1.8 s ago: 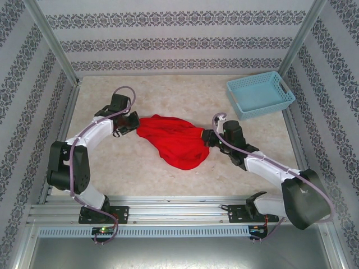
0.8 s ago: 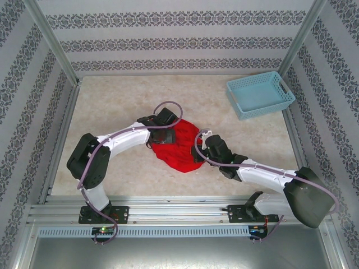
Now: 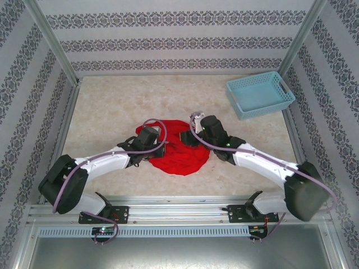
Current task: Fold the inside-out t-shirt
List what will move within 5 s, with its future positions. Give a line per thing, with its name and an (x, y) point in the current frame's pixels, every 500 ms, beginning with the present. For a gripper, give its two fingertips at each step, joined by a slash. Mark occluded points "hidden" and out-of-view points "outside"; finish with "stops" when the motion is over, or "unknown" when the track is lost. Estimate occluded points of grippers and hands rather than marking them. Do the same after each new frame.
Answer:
red t-shirt: (175, 146) (176, 146) (175, 136) (174, 143) (175, 146) (175, 146) (175, 146) (178, 145) (182, 144) (185, 146) (185, 149)
robot's left gripper: (163, 149)/(163, 149) (159, 143)/(159, 143) (143, 126)/(143, 126) (138, 137)/(144, 136) (166, 145)/(179, 147) (173, 148)/(185, 149) (182, 145)/(184, 145) (165, 130)/(165, 130) (132, 111)/(133, 111) (135, 117)/(137, 117) (162, 131)/(173, 134)
robot's right gripper: (181, 134)/(189, 132) (174, 140)/(175, 139) (205, 116)/(206, 116) (201, 147)/(204, 147) (197, 138)/(205, 139) (197, 141)/(203, 142) (200, 140)/(201, 140) (214, 130)/(214, 130) (234, 111)/(235, 111) (208, 121)/(208, 121) (195, 120)/(195, 120)

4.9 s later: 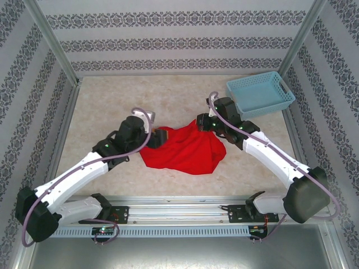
red t-shirt: (185, 149) (186, 151) (187, 151) (181, 150) (178, 149) (177, 150) (177, 149) (172, 147) (176, 146) stops
robot's left gripper: (154, 131)/(165, 132) (182, 132)/(192, 136) (186, 130)/(187, 130) (166, 126)/(166, 126) (166, 126)/(166, 126) (166, 127)/(166, 127) (163, 127)/(163, 127) (154, 127)/(154, 127) (150, 130)/(150, 130) (153, 131)/(153, 131) (154, 129)/(154, 129)
robot's right gripper: (197, 120)/(197, 120) (189, 121)/(190, 121) (189, 123)/(191, 123) (202, 134)/(208, 134) (203, 152)/(209, 152) (205, 154)/(213, 154) (209, 154)/(209, 154) (204, 148)/(205, 148) (218, 135)/(218, 135) (221, 145)/(227, 147) (206, 148)/(216, 147)

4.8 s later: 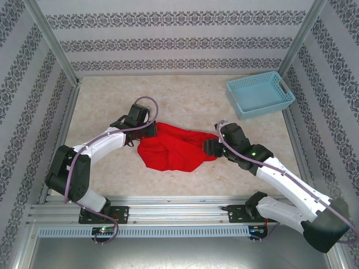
red t-shirt: (176, 147) (176, 147) (176, 147) (176, 146) (176, 143) (172, 142) (175, 144) (178, 146) (176, 147) (177, 147) (166, 136)
robot's left gripper: (154, 130)/(154, 130) (154, 130)/(155, 130) (155, 130)/(155, 130) (155, 130)/(155, 130) (139, 119)/(139, 119) (142, 126)/(142, 126) (126, 105)/(126, 105) (180, 133)/(180, 133) (129, 122)/(147, 121) (128, 142)/(137, 140) (119, 119)/(119, 119)
robot's right gripper: (206, 144)/(217, 143) (204, 142)/(212, 141) (205, 140)/(212, 139) (208, 138)/(209, 138) (230, 121)/(230, 121) (230, 131)/(230, 131) (231, 114)/(231, 114) (241, 132)/(242, 133) (212, 132)/(225, 134) (181, 152)/(192, 151) (185, 130)/(185, 130)

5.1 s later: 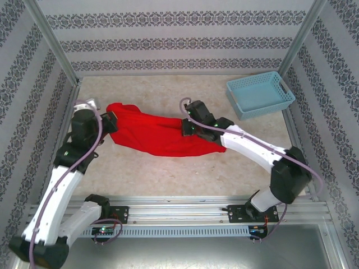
red t-shirt: (164, 133) (172, 142) (173, 143) (172, 143) (172, 143) (171, 143) (174, 143) (173, 143) (171, 143) stops
robot's left gripper: (113, 114)/(113, 114) (161, 133)/(167, 133) (151, 131)/(166, 132) (164, 143)/(171, 144) (155, 134)/(155, 134) (163, 143)/(163, 143) (161, 152)/(162, 152) (157, 153)/(161, 153) (153, 152)/(155, 152) (167, 145)/(178, 149) (171, 144)/(171, 144)
robot's right gripper: (185, 125)/(185, 125) (207, 128)/(208, 128) (194, 136)/(204, 137) (186, 146)/(192, 147) (203, 135)/(203, 135) (193, 144)/(201, 143) (173, 150)/(183, 150) (179, 143)/(180, 143) (187, 138)/(187, 138) (186, 135)/(186, 135) (191, 133)/(191, 133)

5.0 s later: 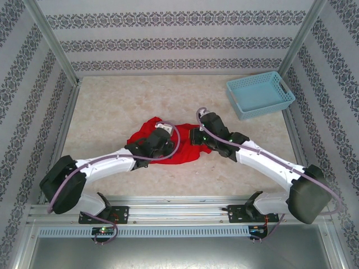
robot's left gripper: (171, 144)/(171, 144) (176, 147)/(176, 148) (174, 144)/(174, 144) (172, 146)/(173, 146) (166, 145)/(166, 145) (166, 143)/(175, 146) (177, 146)/(185, 148) (177, 149)/(179, 149) (173, 149)/(173, 149) (176, 153)/(176, 153) (176, 157)/(177, 157)
robot's right gripper: (191, 133)/(192, 133) (193, 134)/(198, 134) (183, 151)/(189, 150) (176, 148)/(183, 146) (185, 146)/(186, 146) (187, 146)/(188, 146) (191, 148)/(192, 148) (189, 152)/(190, 152) (191, 152)/(191, 152) (183, 151)/(190, 151) (185, 143)/(185, 143)

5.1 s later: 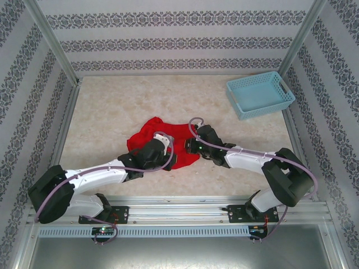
robot's left gripper: (175, 156)/(176, 157) (173, 152)/(182, 156) (172, 160)/(176, 162) (170, 160)/(170, 160) (164, 163)/(164, 164) (162, 164)/(162, 164) (168, 165)/(168, 165) (168, 165)/(168, 165) (167, 165)/(167, 165) (168, 165)/(173, 168) (160, 148)/(172, 152)
robot's right gripper: (186, 143)/(186, 143) (185, 151)/(185, 151) (184, 149)/(184, 149) (189, 147)/(189, 147) (194, 145)/(195, 145) (194, 144)/(196, 144) (178, 151)/(185, 151) (171, 150)/(178, 150) (182, 148)/(183, 148) (192, 156)/(196, 156) (187, 159)/(194, 159)

